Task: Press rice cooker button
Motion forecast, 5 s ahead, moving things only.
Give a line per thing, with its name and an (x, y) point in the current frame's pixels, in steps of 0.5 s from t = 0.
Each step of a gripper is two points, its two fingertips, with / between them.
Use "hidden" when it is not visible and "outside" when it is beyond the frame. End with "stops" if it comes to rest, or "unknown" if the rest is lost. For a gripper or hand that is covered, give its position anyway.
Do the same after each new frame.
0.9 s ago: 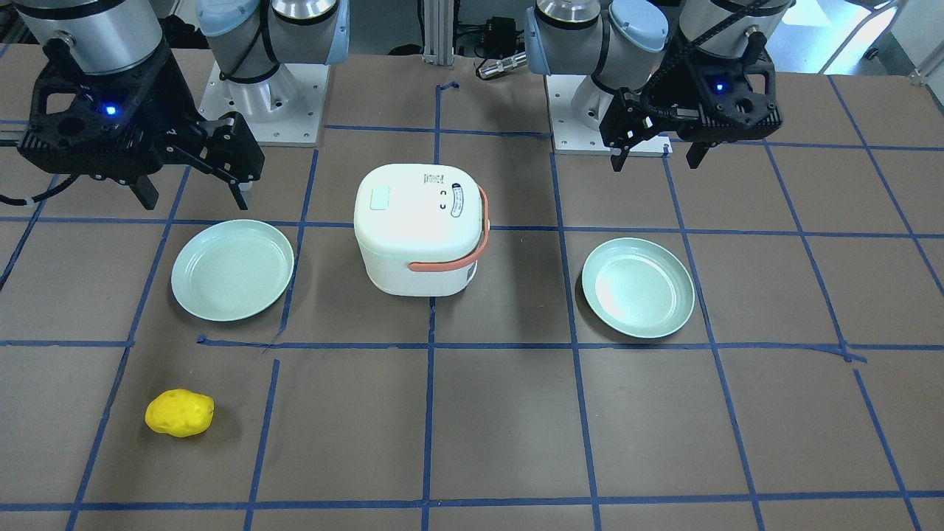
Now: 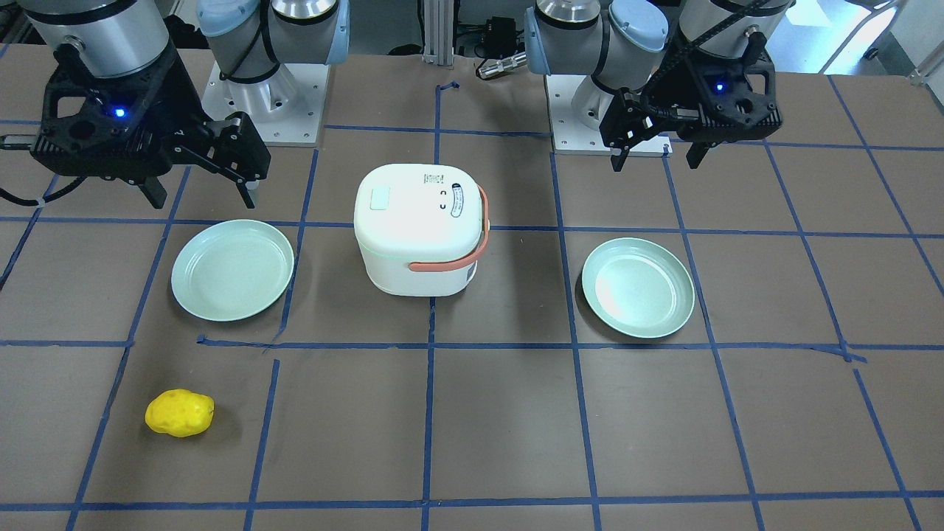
white rice cooker lid: (419, 208) (419, 208) (419, 208) (419, 208) (419, 208) (419, 208) (419, 208) (419, 205) (420, 200) (430, 188) (451, 173)
robot's right gripper: (249, 203)/(165, 202) (251, 201)/(167, 200) (263, 188)/(224, 186) (323, 176)/(316, 176) (363, 191)/(360, 191) (374, 198)/(370, 198) (381, 199)/(376, 199) (379, 201)/(374, 201) (380, 206)/(359, 205) (359, 203)/(294, 199) (263, 191)/(183, 189)

